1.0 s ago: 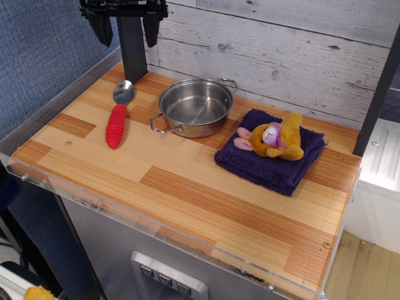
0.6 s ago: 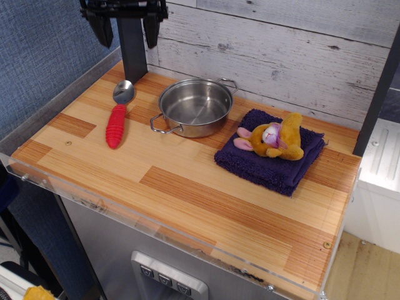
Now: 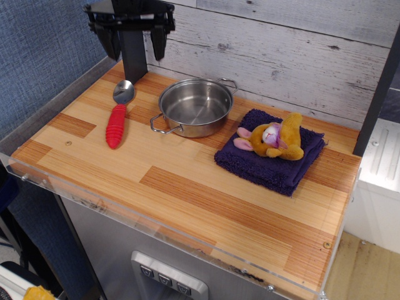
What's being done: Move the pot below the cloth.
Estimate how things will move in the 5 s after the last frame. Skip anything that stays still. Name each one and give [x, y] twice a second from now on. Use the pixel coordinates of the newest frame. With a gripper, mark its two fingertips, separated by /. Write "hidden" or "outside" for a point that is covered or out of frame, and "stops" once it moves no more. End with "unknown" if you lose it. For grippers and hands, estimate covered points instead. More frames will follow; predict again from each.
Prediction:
silver metal pot: [196, 107] [196, 107] [196, 107] [196, 107] [196, 107] [197, 107] [196, 107] [194, 93] [193, 96] [195, 125] [208, 158]
black robot gripper: [116, 60]/[159, 60] [129, 75]/[173, 75] [141, 91]/[183, 92] [148, 104]/[185, 105] [151, 118]/[171, 118] [159, 116]/[168, 116] [157, 111]/[166, 111] [153, 96]/[163, 96] [147, 101]/[157, 101] [148, 126]/[159, 129] [160, 154]/[171, 160]

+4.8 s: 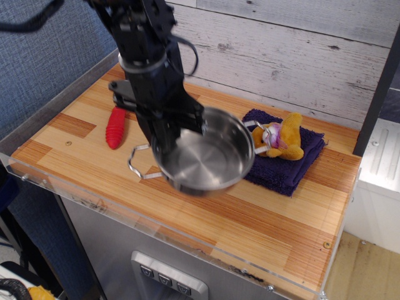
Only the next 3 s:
silver metal pot: [202, 151] [217, 168] [231, 185] [245, 202] [247, 206] stops
black robot gripper: [154, 148]/[165, 153] [168, 164]/[179, 170] [181, 179]/[193, 186] [195, 194]/[207, 202] [193, 190]/[225, 206] [193, 162]/[237, 182] [187, 118]/[235, 135]

